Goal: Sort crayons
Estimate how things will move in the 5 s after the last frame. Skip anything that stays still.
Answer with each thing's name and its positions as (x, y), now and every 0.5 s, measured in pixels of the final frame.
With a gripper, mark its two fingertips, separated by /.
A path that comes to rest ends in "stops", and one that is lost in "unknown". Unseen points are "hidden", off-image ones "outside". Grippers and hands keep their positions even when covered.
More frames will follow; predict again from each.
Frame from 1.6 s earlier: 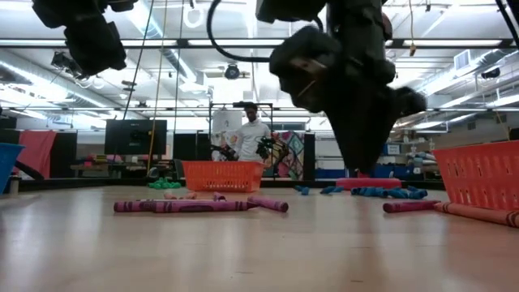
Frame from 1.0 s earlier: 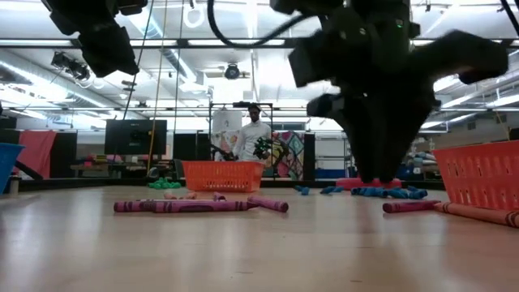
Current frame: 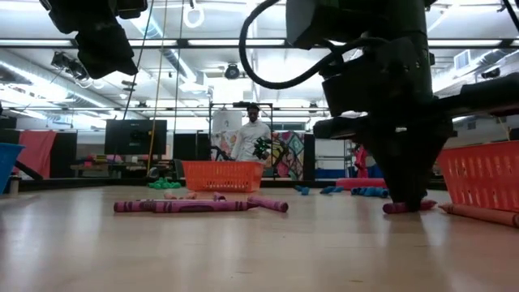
robot's left gripper: (135, 73)/(130, 57) (135, 73)/(130, 58) (136, 72)/(131, 57) (148, 67)/(147, 51) (179, 40)/(182, 21) (178, 40)/(182, 21) (176, 44)/(180, 25) (178, 43)/(179, 26) (179, 41)/(177, 28) (188, 46)/(187, 35) (182, 27)/(181, 12)
robot's right gripper: (404, 210)/(399, 209) (372, 146)/(367, 146) outside outside outside outside outside outside outside outside outside

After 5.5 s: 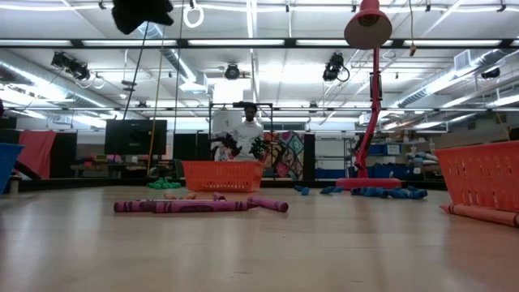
magenta crayon: (268, 203) (268, 203) (268, 203) (271, 203) (276, 202) (292, 183) (332, 140) (453, 87) hidden hidden hidden
robot's left gripper: (174, 22)/(172, 9) (139, 54)/(138, 42) (139, 54)/(138, 43) (139, 54)/(138, 43) (139, 54)/(138, 43) (135, 57)/(134, 47) (132, 60)/(130, 50) (136, 59)/(135, 49) stops
robot's right gripper: outside (205, 19)/(209, 29) (246, 130)/(257, 139) (257, 198)/(269, 199) (269, 206)/(271, 206) (282, 182)/(283, 182) (321, 141)/(321, 142) (446, 93)/(443, 94) outside outside outside

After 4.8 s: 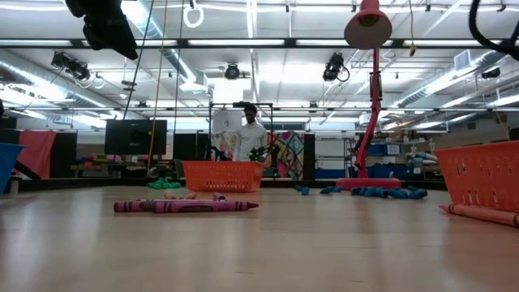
orange crayon: (483, 214) (483, 214) (483, 214) (478, 215) (472, 216) (451, 217) (409, 217) (395, 217) stops
orange crayon: (489, 213) (489, 213) (489, 213) (486, 213) (482, 214) (466, 215) (435, 218) (423, 218) (431, 218) stops
orange plastic basket: (487, 176) (487, 176) (487, 176) (483, 176) (479, 177) (475, 177) (470, 178) stops
robot's left gripper: (136, 59)/(135, 49) (136, 58)/(134, 49) (136, 58)/(134, 49) (135, 58)/(133, 48) (134, 58)/(132, 48) (134, 58)/(132, 48) (134, 58)/(132, 48) (135, 57)/(134, 47) (142, 55)/(141, 45) (148, 65)/(145, 58) (140, 66)/(133, 59)
robot's right gripper: outside outside outside outside outside outside outside outside outside (422, 52)/(431, 73) (365, 168)/(387, 175)

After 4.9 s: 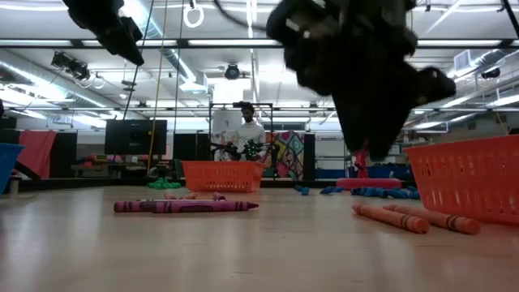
orange crayon: (392, 217) (392, 217) (394, 217) (401, 209) (391, 163) (456, 77) hidden hidden hidden hidden hidden
orange crayon: (432, 218) (432, 218) (432, 218) (458, 216) (464, 216) stops
orange plastic basket: (470, 178) (470, 178) (470, 178) (470, 178) (470, 178) (470, 178) (474, 178) (478, 177) (481, 177) stops
robot's left gripper: (143, 64)/(137, 56) (135, 70)/(127, 65) (135, 71)/(127, 64) (135, 70)/(129, 63) (140, 67)/(134, 58) (139, 67)/(134, 58) (139, 67)/(134, 58) (139, 67)/(134, 58) (140, 66)/(135, 57) (142, 64)/(138, 56) (152, 58)/(147, 49)
robot's right gripper: (359, 148)/(381, 157) (373, 200)/(392, 203) (370, 222)/(387, 222) (375, 217)/(377, 218) (347, 166)/(351, 167) (464, 85)/(467, 87) outside outside outside (460, 102)/(474, 110) (394, 132)/(410, 138)

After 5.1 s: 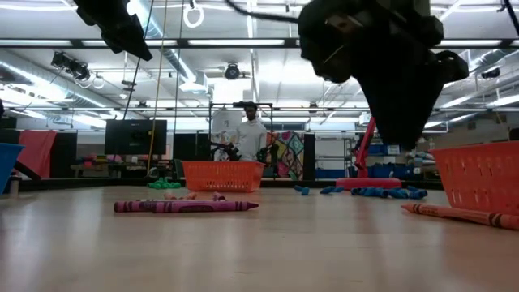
orange crayon: (462, 216) (463, 216) (462, 216) (447, 216) (407, 163) (470, 106) hidden hidden hidden hidden hidden
robot's left gripper: (151, 59)/(146, 50) (150, 60)/(145, 52) (146, 64)/(140, 56) (145, 64)/(140, 57) (145, 64)/(139, 57) (145, 64)/(140, 57) (146, 63)/(141, 56) (163, 53)/(164, 40) (167, 109)/(176, 98) (202, 152)/(210, 144) (188, 177)/(190, 177)
robot's right gripper: (396, 144)/(411, 148) (447, 186)/(459, 183) (460, 227)/(469, 223) (448, 222)/(449, 222) (409, 163)/(412, 164) (514, 110)/(515, 111) (512, 91)/outside (318, 67)/(331, 77) (363, 101)/(369, 106) (369, 74)/(368, 80) (356, 38)/(356, 49)

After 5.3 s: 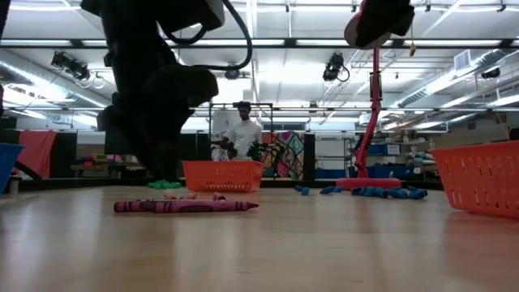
orange crayon: (170, 196) (170, 196) (155, 196) (141, 190) (188, 170) (301, 135) hidden hidden hidden hidden hidden
robot's left gripper: (161, 181)/(172, 181) (157, 191)/(174, 188) (150, 203)/(168, 201) (135, 207)/(136, 207) (188, 171)/(190, 170) (327, 135)/(329, 132) (498, 99)/(501, 95) outside (383, 117)/(414, 97) (231, 130)/(246, 130) (169, 135)/(170, 135)
robot's right gripper: (361, 33)/(360, 45) (366, 38)/(366, 48) (362, 36)/(362, 47) (362, 36)/(361, 46) (386, 50)/(384, 58) (399, 40)/(400, 46) (398, 35)/(400, 41) (394, 31)/(396, 38) (390, 31)/(393, 37) (383, 25)/(385, 32) (387, 18)/(389, 26)

